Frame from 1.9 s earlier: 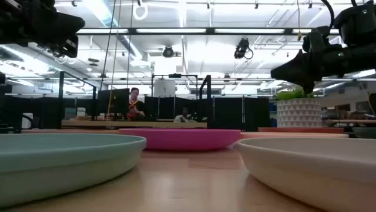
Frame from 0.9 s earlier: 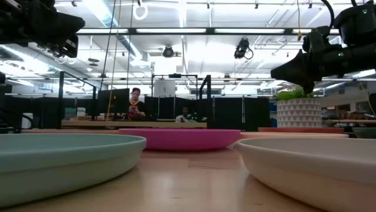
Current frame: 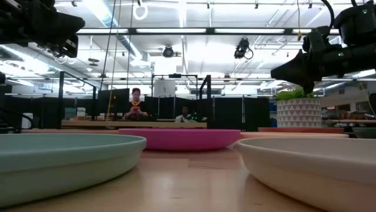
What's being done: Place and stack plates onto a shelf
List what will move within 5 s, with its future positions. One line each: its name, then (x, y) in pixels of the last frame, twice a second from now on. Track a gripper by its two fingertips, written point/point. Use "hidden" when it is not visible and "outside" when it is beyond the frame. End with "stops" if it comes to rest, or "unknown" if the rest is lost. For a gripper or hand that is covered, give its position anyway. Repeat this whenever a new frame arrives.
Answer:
red-orange plate: (301, 132) (301, 132) (301, 132) (301, 132) (301, 132) (301, 132) (301, 132) (301, 132) (301, 131) (283, 111) (261, 85)
robot's left gripper: (83, 23)/(81, 22) (85, 19)/(84, 18) (107, 43)/(106, 42) (108, 33)/(107, 32) (108, 33)/(108, 32) (111, 38)/(111, 37) (111, 32)/(109, 26) (110, 24)/(107, 17) (110, 24)/(107, 18) (110, 24)/(107, 17) (109, 12)/(106, 4)
robot's right gripper: (270, 73)/(271, 76) (270, 71)/(270, 73) (269, 61)/(269, 63) (269, 54)/(268, 56) (266, 75)/(266, 76) (287, 107)/(286, 107) (330, 121)/(320, 119) (331, 133)/(325, 130) (331, 139)/(329, 138) (317, 110)/(317, 110) (285, 69)/(284, 69)

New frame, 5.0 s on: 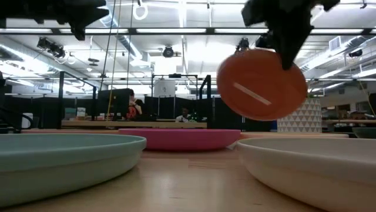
red-orange plate: (261, 85) (228, 61) (212, 47) (202, 39) (196, 37) (191, 38) (192, 37) (182, 35) (175, 57) (169, 80) (165, 99)
robot's left gripper: (109, 12)/(106, 4) (115, 15)/(110, 7) (151, 21)/(139, 7) (171, 24)/(154, 14) (167, 26)/(161, 23) (166, 24)/(162, 22) (169, 24)/(165, 23) (155, 3)/outside outside outside (123, 12)/(122, 5)
robot's right gripper: (285, 69)/(284, 69) (265, 49)/(264, 50) (264, 35)/(262, 36) (253, 22)/(251, 23) (247, 20)/(245, 21) (244, 19)/(232, 25) (234, 24)/(232, 25) (220, 23)/(218, 24) (189, 46)/(188, 46) (175, 88)/(175, 87) (181, 101)/(181, 100)

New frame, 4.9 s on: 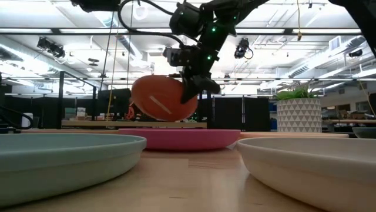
red-orange plate: (164, 98) (167, 103) (169, 107) (168, 111) (168, 115) (168, 115) (170, 115) stops
robot's left gripper: (122, 9)/(121, 2) (124, 12)/(123, 6) (123, 15)/(122, 9) (121, 19)/(120, 13) (121, 20)/(120, 14) (119, 14)/(118, 8) (118, 6)/outside (118, 7)/(116, 1) (115, 14)/(112, 8) (114, 27)/(104, 18) (134, 58)/(119, 52)
robot's right gripper: (181, 102)/(181, 101) (186, 105)/(184, 102) (188, 106)/(187, 102) (192, 107)/(191, 104) (171, 98)/(168, 94) (154, 111)/(152, 106) (160, 114)/(160, 111) (166, 116)/(165, 112) (170, 101)/(169, 98) (209, 83)/(207, 83) (240, 76)/(238, 75)

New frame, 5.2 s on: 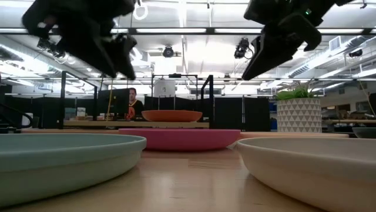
magenta plate: (179, 140) (179, 140) (176, 139) (161, 135) (157, 88) (156, 64) (161, 69) (167, 80) (173, 91) (175, 101) (173, 105)
robot's left gripper: (133, 81)/(115, 79) (133, 120)/(116, 125) (129, 137)/(115, 144) (119, 141)/(119, 141) (115, 78)/(114, 78) (122, 55)/(121, 55) (141, 68)/(141, 68) (159, 75)/(159, 75) (165, 89)/(165, 89) (167, 99)/(166, 99) (166, 105)/(166, 105)
robot's right gripper: (245, 79)/(244, 79) (237, 73)/(234, 73) (233, 84)/(230, 84) (232, 84)/(229, 84) (233, 85)/(230, 85) (236, 80)/(234, 80) (236, 80)/(233, 80) (236, 80)/(233, 80) (237, 80)/(234, 81) (269, 96)/(264, 97) (325, 120)/(304, 122)

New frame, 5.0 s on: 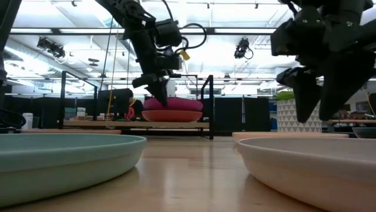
magenta plate: (173, 105) (172, 108) (171, 110) stops
robot's left gripper: (166, 105)/(166, 105) (163, 108)/(163, 108) (162, 111)/(161, 111) (163, 111)/(160, 113) (168, 94)/(165, 96) (167, 96)/(166, 98) (171, 105)/(169, 107) (172, 100)/(172, 103) (172, 113)/(171, 116) (171, 113)/(169, 115) (171, 106)/(170, 108)
robot's right gripper: (325, 120)/(304, 122) (332, 138)/(315, 135) (332, 148)/(323, 146) (334, 149)/(330, 148) (336, 147)/(332, 147) (324, 123)/(320, 123) (329, 123)/(321, 123) (333, 134)/(313, 132) (333, 135)/(315, 133) (342, 143)/(322, 140) (339, 143)/(337, 143)

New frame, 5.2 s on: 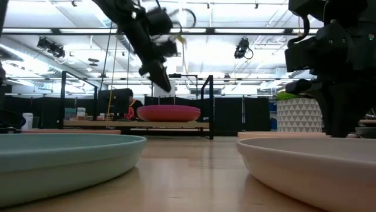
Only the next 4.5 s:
peach plate: (297, 141) (271, 120) (242, 97) (220, 87) (214, 85) (208, 82) (200, 77) (179, 66) (166, 83) (167, 93)
robot's left gripper: (171, 88)/(170, 90) (173, 68)/(171, 67) (174, 69)/(167, 73) (175, 63)/(165, 71) (181, 70)/(171, 81) (175, 77)/(171, 81) (171, 77)/(167, 80) (152, 62)/(149, 66) (148, 78)/(146, 82) (157, 89)/(156, 93)
robot's right gripper: (338, 143)/(338, 143) (307, 110)/(306, 110) (271, 87)/(271, 87) (248, 74)/(247, 74) (239, 66)/(238, 66) (237, 63)/(234, 65) (244, 30)/(235, 36) (262, 36)/(255, 38) (268, 25)/(262, 28) (267, 24)/(261, 28)

